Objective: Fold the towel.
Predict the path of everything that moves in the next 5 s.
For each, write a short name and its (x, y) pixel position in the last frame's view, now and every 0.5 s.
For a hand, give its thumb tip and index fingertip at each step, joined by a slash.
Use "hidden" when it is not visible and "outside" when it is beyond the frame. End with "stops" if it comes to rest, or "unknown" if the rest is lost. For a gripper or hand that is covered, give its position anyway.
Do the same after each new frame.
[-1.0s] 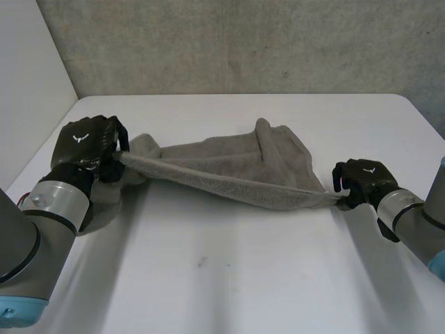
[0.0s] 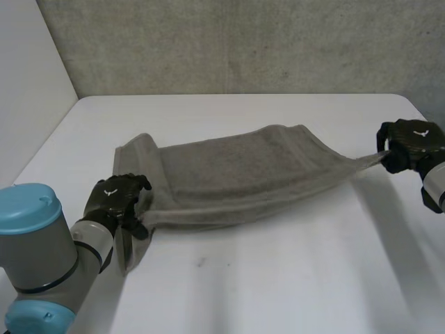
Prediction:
gray towel: (225, 181) (236, 183) (241, 177) (242, 201) (243, 212) (242, 207) (250, 208) (274, 210) (298, 212) (302, 220) (260, 217)
left hand: (144, 235)/(149, 188) (152, 251)/(159, 214) (130, 232)/(138, 220) (99, 223)/(108, 211) (98, 204)/(106, 193) (122, 182)/(131, 154) (121, 182)/(131, 126) (125, 195)/(129, 133) (129, 208)/(127, 139) (129, 211)/(127, 142) (130, 213)/(128, 144)
right hand: (386, 161)/(381, 150) (423, 145)/(420, 134) (428, 134)/(425, 123) (435, 172)/(423, 158) (411, 184)/(396, 166) (374, 158)/(363, 125) (389, 155)/(381, 107) (411, 179)/(410, 150) (434, 203)/(439, 193) (381, 179)/(370, 155) (217, 238)/(201, 212)

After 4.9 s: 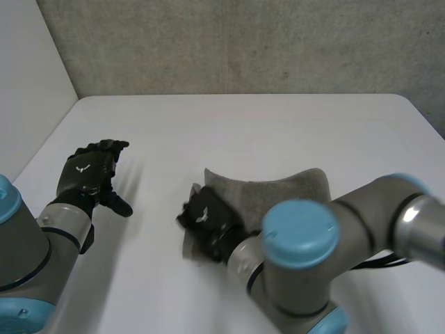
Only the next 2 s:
gray towel: (259, 216) (262, 221) (265, 220) (244, 222) (231, 224)
left hand: (129, 213)/(127, 144) (132, 214)/(131, 144) (144, 218)/(146, 146) (160, 204)/(164, 129) (170, 196)/(175, 119)
right hand: (197, 240)/(184, 223) (300, 228)/(269, 168) (319, 206)/(308, 180) (280, 220)/(262, 168) (257, 228)/(234, 161)

